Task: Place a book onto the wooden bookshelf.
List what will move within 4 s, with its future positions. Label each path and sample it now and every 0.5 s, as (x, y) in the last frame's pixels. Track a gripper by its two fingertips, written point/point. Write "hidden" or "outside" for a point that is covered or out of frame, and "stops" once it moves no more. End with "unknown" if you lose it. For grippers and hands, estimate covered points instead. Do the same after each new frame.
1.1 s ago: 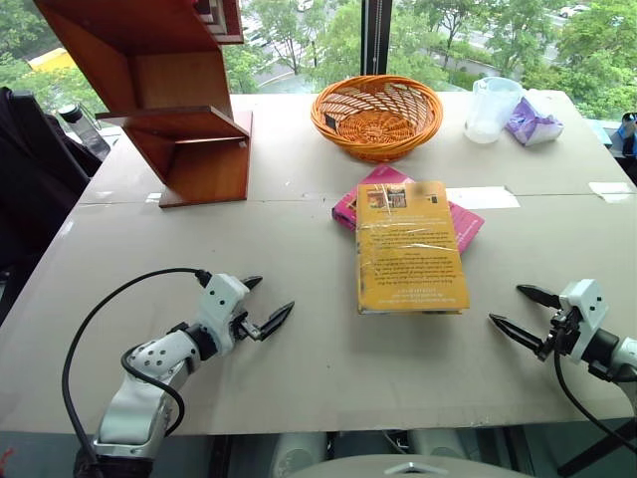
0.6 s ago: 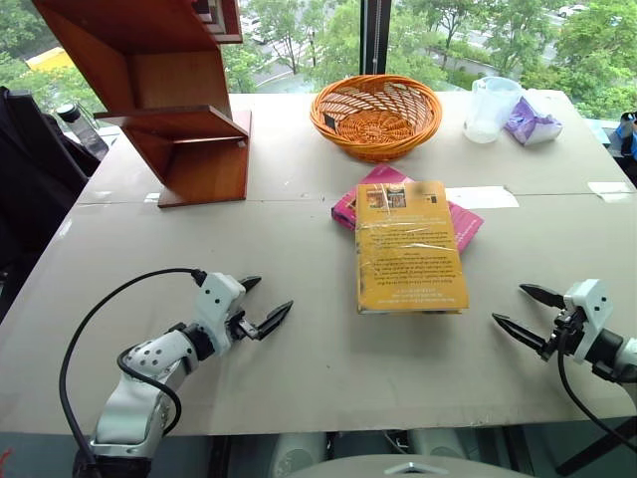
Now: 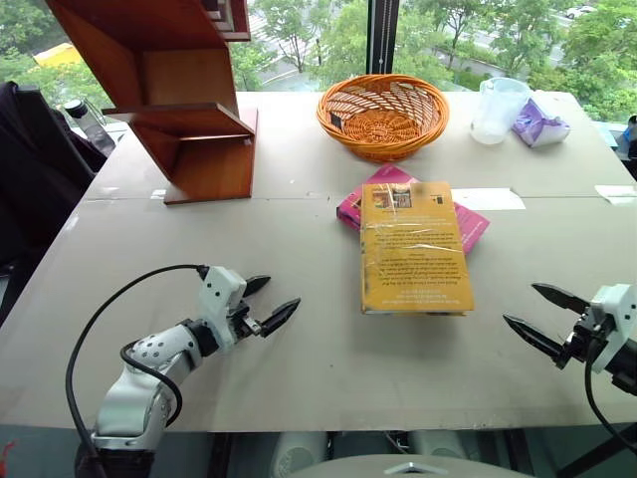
yellow book: (414, 246) (414, 246) (418, 235) (425, 212) (370, 106) (272, 46) (200, 82) (190, 79) (180, 77)
left gripper: (302, 298)/(271, 277) (359, 289)/(339, 269) (387, 253)/(373, 252) (406, 226)/(396, 232) (338, 121)/(335, 136) (218, 39)/(221, 60) (154, 71)/(161, 94) (110, 78)/(124, 110) (66, 85)/(88, 126)
right gripper: (502, 316)/(530, 284) (529, 356)/(549, 302) (535, 351)/(556, 293) (522, 333)/(544, 277) (514, 298)/(531, 243) (503, 260)/(515, 210) (497, 236)/(511, 189) (503, 209)/(519, 164) (510, 181)/(527, 140)

